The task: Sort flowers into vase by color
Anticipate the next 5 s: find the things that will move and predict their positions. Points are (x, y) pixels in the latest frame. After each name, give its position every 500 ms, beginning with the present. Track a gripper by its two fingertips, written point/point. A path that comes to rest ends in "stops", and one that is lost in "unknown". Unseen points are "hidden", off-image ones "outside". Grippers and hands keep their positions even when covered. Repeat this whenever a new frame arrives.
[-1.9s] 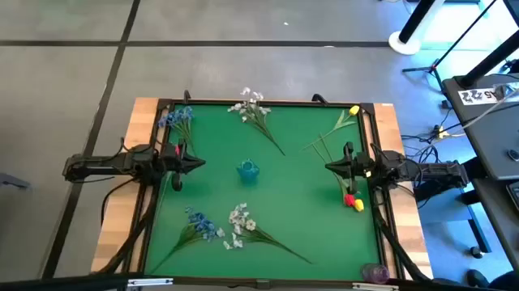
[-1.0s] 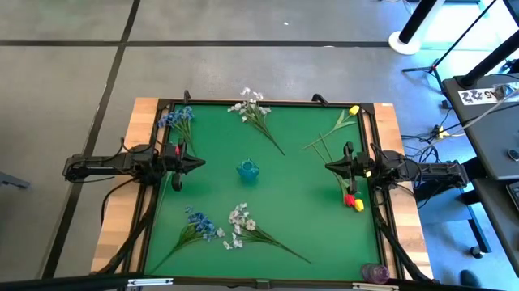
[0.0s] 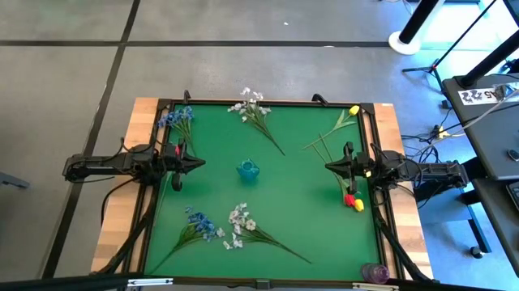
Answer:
red tulip: (337, 172) (337, 172) (337, 172) (337, 172) (337, 172) (337, 172) (333, 177) (335, 176) (334, 194) (328, 203) (319, 203)
yellow tulip: (339, 179) (339, 179) (339, 179) (339, 179) (339, 179) (340, 179) (337, 181) (337, 178) (336, 192) (329, 197) (317, 198)
robot's left gripper: (205, 163)/(205, 163) (205, 163)/(205, 163) (205, 163)/(205, 163) (205, 163)/(205, 163) (205, 163)/(205, 163) (205, 163)/(205, 163) (204, 162)/(204, 162) (199, 168)/(199, 168) (192, 180)/(192, 180) (193, 179)/(193, 179) (191, 174)/(191, 174)
robot's right gripper: (325, 167)/(325, 166) (325, 167)/(325, 166) (323, 165)/(323, 164) (326, 170)/(326, 170) (340, 184)/(344, 181) (343, 191)/(349, 188) (343, 189)/(343, 189) (332, 178)/(332, 178) (345, 202)/(345, 201) (335, 186)/(335, 185) (318, 189)/(311, 185)

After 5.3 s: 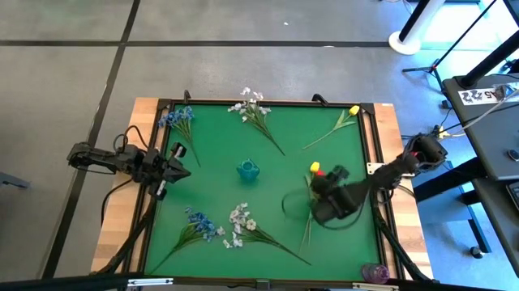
red tulip: (314, 205) (315, 209) (316, 212) (317, 211) (318, 204) (316, 212) (309, 213) (289, 209) (274, 206) (266, 205) (252, 183)
robot's left gripper: (189, 175)/(189, 175) (194, 187)/(194, 187) (196, 203)/(196, 203) (197, 203)/(197, 203) (196, 212)/(196, 212) (221, 203)/(221, 203) (259, 208)/(258, 212) (264, 210)/(260, 219) (268, 203)/(265, 212) (273, 200)/(271, 205) (268, 188)/(268, 188)
robot's right gripper: (317, 186)/(324, 178) (313, 192)/(320, 189) (312, 190)/(317, 188) (311, 192)/(316, 190) (313, 190)/(314, 189) (305, 195)/(305, 195) (306, 204)/(306, 204) (281, 204)/(281, 204) (266, 204)/(266, 204) (265, 200)/(265, 199) (272, 208)/(273, 193)

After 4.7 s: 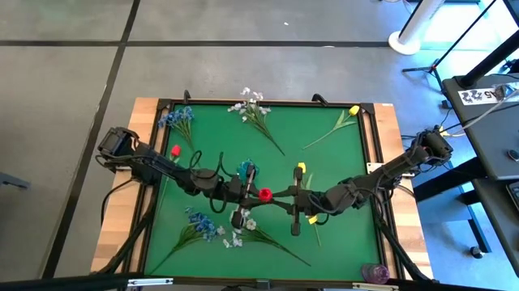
red tulip: (265, 202) (243, 170) (243, 146) (241, 138) (242, 142) (242, 148) (229, 158) (223, 158) (214, 157) (203, 151) (202, 147)
blue glass vase: (248, 171) (248, 171) (248, 171) (248, 171) (248, 171) (248, 171) (248, 171) (246, 171) (237, 169) (238, 166) (241, 164)
robot's left gripper: (273, 201)/(272, 202) (253, 165)/(253, 166) (245, 135)/(245, 135) (243, 130)/(243, 131) (246, 142)/(246, 142) (242, 141)/(244, 146) (221, 155)/(222, 160) (192, 165)/(195, 169) (170, 172)/(173, 176) (208, 168)/(210, 173) (211, 161)/(213, 165)
robot's right gripper: (265, 201)/(265, 198) (280, 215)/(283, 197) (287, 211)/(292, 196) (288, 211)/(293, 196) (288, 211)/(293, 195) (289, 210)/(295, 195) (288, 194)/(295, 182) stops

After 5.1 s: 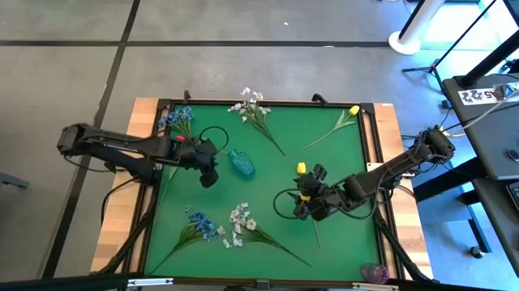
red tulip: (203, 146) (201, 145) (200, 145) (201, 145) (207, 154) (208, 155) (208, 154) (208, 154) (210, 158) (211, 162) (211, 163)
red tulip: (170, 177) (170, 177) (170, 177) (170, 177) (170, 177) (170, 177) (170, 177) (171, 179) (170, 213) stops
blue glass vase: (242, 164) (242, 164) (242, 164) (242, 164) (250, 171) (251, 172) (251, 172) (252, 171) (257, 172) (259, 176) (259, 176)
robot's left gripper: (216, 160)/(218, 164) (221, 154)/(223, 157) (218, 151)/(220, 156) (224, 152)/(224, 157) (236, 169)/(236, 175) (230, 168)/(230, 174) (224, 158)/(224, 164) (230, 162)/(230, 163) (238, 170)/(238, 170) (243, 172)/(243, 173) (249, 177)/(249, 177)
robot's right gripper: (288, 192)/(294, 181) (286, 190)/(292, 178) (270, 200)/(276, 182) (264, 192)/(271, 175) (264, 192)/(272, 176) (265, 194)/(271, 177) (265, 195)/(271, 178) (265, 195)/(271, 177) (264, 191)/(269, 174) (268, 182)/(272, 166) (266, 183)/(270, 168)

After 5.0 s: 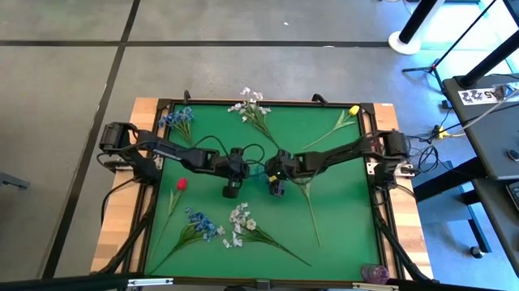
red tulip: (211, 163) (210, 164) (204, 170) (208, 163) (208, 163) (208, 162) (211, 160) (218, 157) stops
blue glass vase: (259, 176) (258, 178) (250, 187) (247, 188) (247, 186) (247, 185) (248, 184) (248, 182) stops
robot's left gripper: (249, 177)/(249, 177) (247, 177)/(247, 179) (236, 179)/(235, 182) (241, 178)/(241, 181) (243, 176)/(243, 181) (243, 175)/(242, 179) (246, 170)/(245, 177) (258, 164)/(257, 172) (243, 164)/(241, 172) (195, 179)/(196, 186) (172, 184)/(175, 190)
robot's right gripper: (266, 183)/(270, 168) (257, 185)/(261, 172) (238, 191)/(241, 178) (234, 189)/(238, 176) (236, 188)/(242, 171) (239, 190)/(244, 172) (241, 189)/(247, 170) (243, 186)/(249, 168) (248, 186)/(252, 166) (256, 181)/(261, 160) (269, 208)/(273, 184)

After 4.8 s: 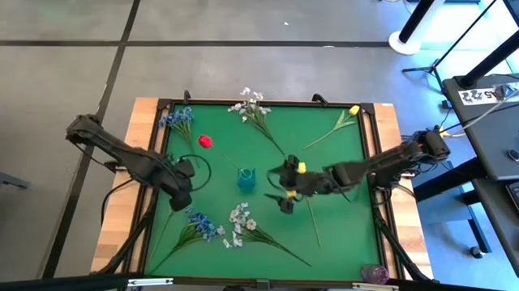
red tulip: (170, 213) (170, 213) (174, 215) (177, 216) (188, 225) (210, 210) (232, 172) (238, 164) (245, 156) (247, 164) (253, 162)
robot's left gripper: (182, 182)/(185, 188) (179, 193)/(183, 197) (174, 197)/(178, 202) (178, 199)/(179, 200) (189, 217)/(189, 217) (232, 206)/(232, 207) (245, 147)/(245, 147) (249, 150)/(249, 150) (248, 149)/(248, 149) (250, 156)/(251, 160) (220, 182)/(219, 191)
robot's right gripper: (265, 196)/(269, 173) (273, 210)/(277, 187) (273, 209)/(278, 186) (273, 209)/(278, 185) (274, 208)/(279, 185) (275, 203)/(282, 180) stops

